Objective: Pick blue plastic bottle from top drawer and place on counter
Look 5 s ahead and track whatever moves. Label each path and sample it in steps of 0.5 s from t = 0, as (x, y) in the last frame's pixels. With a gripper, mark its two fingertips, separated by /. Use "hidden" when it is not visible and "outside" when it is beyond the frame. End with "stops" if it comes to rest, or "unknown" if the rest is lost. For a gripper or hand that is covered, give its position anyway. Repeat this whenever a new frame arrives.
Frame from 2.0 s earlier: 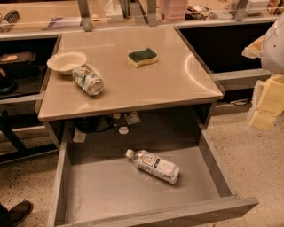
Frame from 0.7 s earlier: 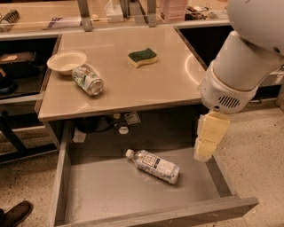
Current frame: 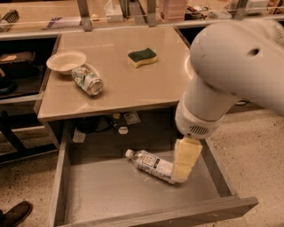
clear plastic bottle with blue label: (154, 166) (154, 166) (154, 166) (154, 166) (154, 166) (154, 166) (154, 166) (154, 165) (155, 164) (158, 161) (165, 157)
robot gripper with yellow fingers: (178, 181)/(182, 122) (158, 183)/(167, 134) (152, 185)/(162, 141) (152, 186)/(162, 146) (152, 188)/(162, 151) (153, 187)/(163, 153) (154, 187)/(163, 155) (156, 180)/(162, 160) (158, 176)/(162, 162) (162, 174)/(166, 160) (169, 172)/(173, 156)

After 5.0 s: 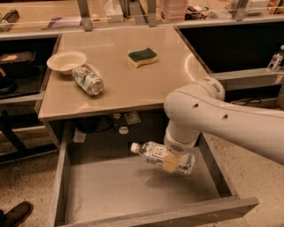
clear plastic bottle with blue label: (165, 157) (175, 137) (181, 115) (181, 95) (172, 83) (162, 74) (152, 73) (150, 75) stops
robot gripper with yellow fingers: (169, 172)/(173, 156) (179, 152)/(183, 137) (185, 130)/(189, 114) (185, 110)/(189, 95) (176, 97)/(179, 83) (166, 87)/(169, 74) (156, 84)/(158, 72) (154, 85)/(156, 74) (153, 86)/(155, 74) (153, 86)/(155, 74) (151, 88)/(156, 69)

